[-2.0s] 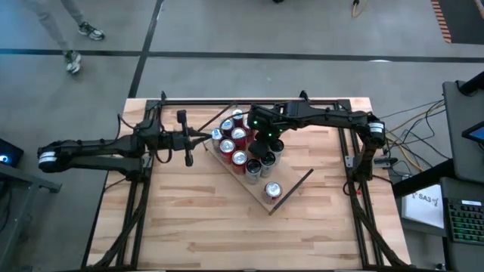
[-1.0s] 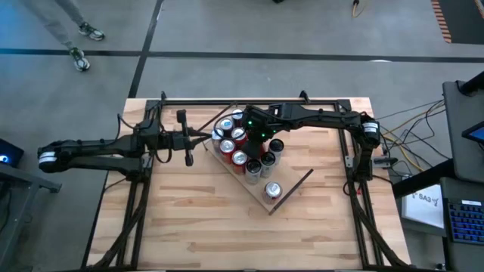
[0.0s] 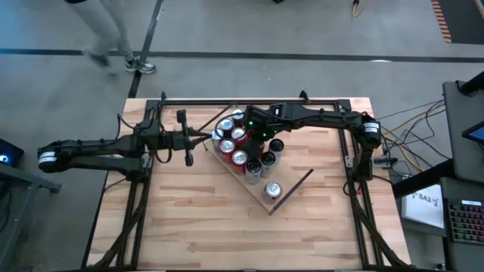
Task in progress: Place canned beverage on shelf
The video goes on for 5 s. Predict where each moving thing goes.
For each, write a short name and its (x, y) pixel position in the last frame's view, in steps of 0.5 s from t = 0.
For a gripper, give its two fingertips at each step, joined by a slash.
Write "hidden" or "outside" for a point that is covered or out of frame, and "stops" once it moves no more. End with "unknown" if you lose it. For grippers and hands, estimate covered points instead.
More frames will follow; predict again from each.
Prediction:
robot's right gripper: (252, 138)/(252, 138) (253, 137)/(253, 137) (256, 139)/(256, 138) (256, 139)/(256, 139) (256, 138)/(256, 138) (252, 142)/(252, 142) (249, 140)/(249, 140) (262, 131)/(262, 131) (260, 132)/(260, 132) (259, 135)/(259, 135) (255, 134)/(255, 133)

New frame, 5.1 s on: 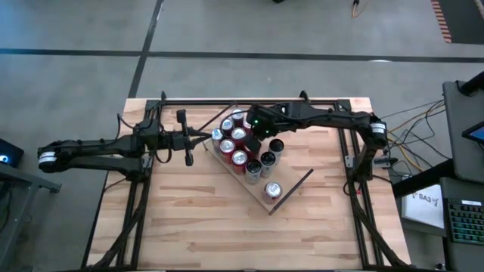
robot's left gripper: (212, 135)/(212, 135) (212, 134)/(212, 134) (211, 132)/(211, 132) (210, 129)/(210, 129) (210, 128)/(210, 128) (210, 128)/(210, 128) (209, 148)/(209, 148) (223, 163)/(223, 163) (244, 160)/(244, 160) (250, 156)/(250, 156) (249, 159)/(249, 159)
robot's right gripper: (254, 132)/(254, 132) (252, 143)/(252, 143) (245, 158)/(245, 158) (235, 159)/(235, 159) (235, 160)/(235, 160) (236, 161)/(237, 161) (244, 165)/(244, 165) (252, 166)/(252, 166) (259, 164)/(259, 164) (263, 164)/(263, 164) (263, 164)/(263, 164)

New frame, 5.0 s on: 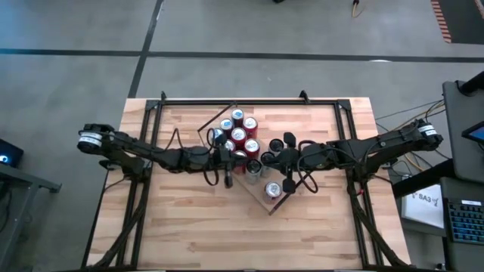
robot's left gripper: (249, 159)/(249, 159) (249, 162)/(249, 162) (248, 164)/(248, 164) (244, 161)/(244, 161) (233, 153)/(233, 153) (232, 153)/(232, 153) (232, 153)/(232, 153) (233, 151)/(233, 151) (227, 142)/(227, 142) (206, 138)/(206, 138) (193, 133)/(193, 133)
robot's right gripper: (263, 164)/(263, 164) (263, 164)/(263, 164) (263, 164)/(263, 164) (270, 141)/(271, 141) (278, 141)/(278, 141) (279, 147)/(279, 147) (279, 148)/(279, 148) (277, 144)/(277, 144) (261, 156)/(261, 156) (239, 169)/(239, 168) (232, 180)/(233, 180)

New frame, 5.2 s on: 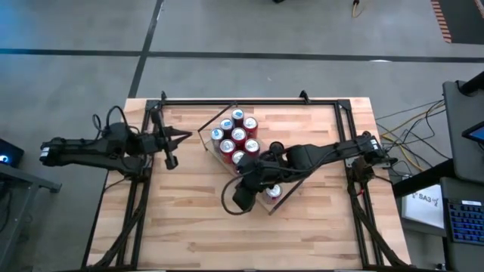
robot's left gripper: (193, 134)/(193, 134) (194, 134)/(194, 134) (199, 136)/(199, 136) (201, 134)/(201, 134) (208, 134)/(208, 134) (208, 131)/(208, 131) (208, 131)/(208, 131) (208, 131)/(208, 131) (208, 131)/(208, 131) (209, 145)/(209, 145) (199, 147)/(199, 147)
robot's right gripper: (236, 187)/(237, 187) (265, 179)/(265, 179) (267, 143)/(267, 143) (265, 129)/(266, 129) (271, 131)/(271, 130) (272, 134)/(272, 133) (263, 139)/(264, 139) (268, 143)/(268, 143) (267, 140)/(267, 140) (251, 141)/(251, 141) (253, 151)/(253, 151)

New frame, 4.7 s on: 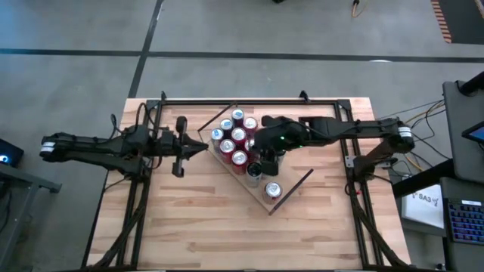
robot's left gripper: (209, 146)/(209, 146) (188, 148)/(188, 148) (170, 149)/(170, 149) (178, 152)/(178, 152) (180, 154)/(180, 154) (180, 152)/(180, 152) (182, 154)/(182, 154) (184, 147)/(184, 147) (183, 148)/(183, 148) (179, 150)/(179, 150) (180, 151)/(180, 151)
robot's right gripper: (249, 149)/(249, 149) (256, 151)/(256, 151) (266, 149)/(266, 149) (271, 148)/(271, 148) (281, 144)/(281, 143) (287, 141)/(287, 141) (288, 146)/(288, 146) (281, 135)/(281, 135) (270, 139)/(270, 139) (272, 140)/(272, 140) (271, 137)/(271, 136)

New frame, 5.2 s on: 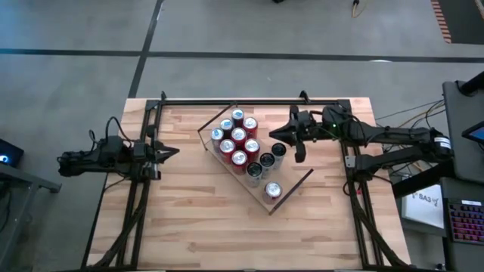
robot's left gripper: (180, 151)/(180, 151) (180, 151)/(180, 151) (180, 151)/(180, 151) (180, 150)/(180, 150) (180, 150)/(180, 150) (180, 151)/(180, 151) (189, 157)/(189, 157) stops
robot's right gripper: (268, 134)/(268, 134) (270, 139)/(270, 139) (278, 142)/(278, 142) (295, 145)/(295, 144) (304, 147)/(304, 146) (306, 152)/(306, 151) (305, 151)/(305, 151) (302, 153)/(302, 153) stops

